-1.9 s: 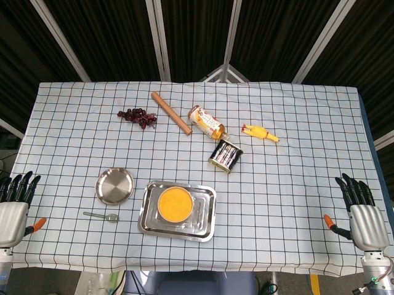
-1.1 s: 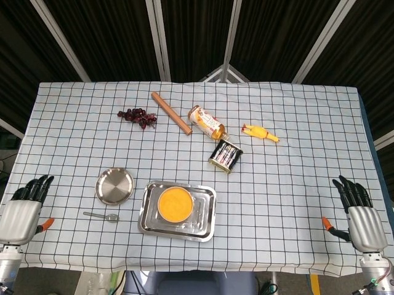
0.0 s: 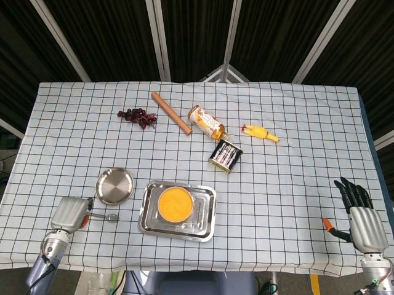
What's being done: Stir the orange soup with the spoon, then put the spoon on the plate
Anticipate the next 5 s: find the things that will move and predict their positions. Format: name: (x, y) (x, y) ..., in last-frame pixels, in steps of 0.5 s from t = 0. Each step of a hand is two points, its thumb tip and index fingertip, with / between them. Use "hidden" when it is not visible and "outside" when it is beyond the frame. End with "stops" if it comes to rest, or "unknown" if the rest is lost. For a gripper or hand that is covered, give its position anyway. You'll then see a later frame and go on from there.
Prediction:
clear grey plastic spoon: (103, 216) (103, 216) (103, 216) (104, 217) (109, 209) (124, 197) (148, 194) (161, 197) stops
left robot hand: (88, 216)/(90, 209) (91, 217)/(92, 210) (92, 218)/(93, 211) (93, 217)/(95, 211) (97, 207)/(98, 201) (113, 195)/(115, 190) (138, 192)/(140, 187) (153, 194)/(155, 189) (156, 195)/(159, 189) (130, 183)/(137, 168) (139, 188)/(143, 181)

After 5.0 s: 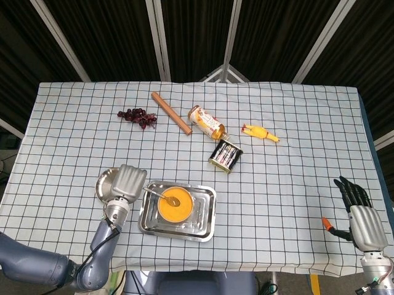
clear grey plastic spoon: (163, 197) (163, 197) (163, 197) (163, 197) (163, 198) (163, 192) (162, 189) hidden hidden (174, 188) hidden
left robot hand: (139, 188)/(143, 181) (148, 192)/(151, 187) (151, 194)/(154, 189) (153, 194)/(156, 189) (154, 194)/(156, 190) (154, 187)/(156, 183) (154, 182)/(157, 178) (160, 177)/(165, 176) (166, 175)/(171, 176) (169, 178)/(175, 179) (173, 184)/(179, 185)

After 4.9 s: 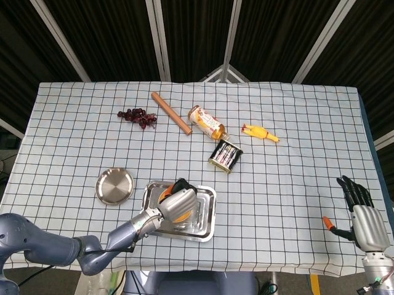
left robot hand: (174, 184)/(180, 185) (168, 183)/(174, 183) (160, 176)/(166, 176) (163, 178)/(169, 178) (166, 182)/(172, 182) (162, 182)/(169, 180) (168, 188)/(174, 186) (167, 188)/(173, 187) (161, 183)/(168, 181) (164, 184)/(170, 182) (167, 186)/(173, 185)

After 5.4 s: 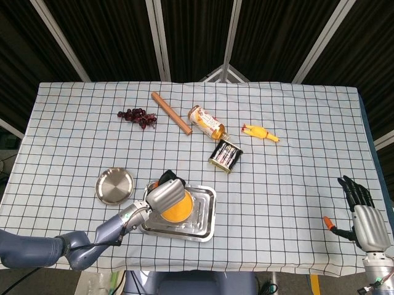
clear grey plastic spoon: hidden hidden (171, 187) hidden hidden hidden hidden hidden (174, 194) (169, 192) (153, 185)
left robot hand: (161, 180)/(167, 178) (161, 178)/(167, 176) (165, 178)/(171, 179) (167, 183)/(174, 183) (169, 186)/(175, 185) (165, 187)/(171, 186) (163, 186)/(169, 185) (166, 184)/(172, 184) (171, 183)/(175, 185) (164, 181)/(168, 182) (143, 177)/(147, 174)

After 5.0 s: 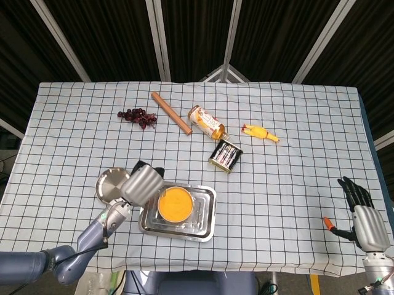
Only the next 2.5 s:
clear grey plastic spoon: (156, 186) (111, 178) (99, 182) (108, 175) (114, 167) (114, 167)
left robot hand: (146, 178)/(150, 174) (100, 175)/(103, 169) (88, 179)/(91, 173) (89, 182)/(93, 174) (75, 191)/(78, 170) (55, 205)/(57, 167)

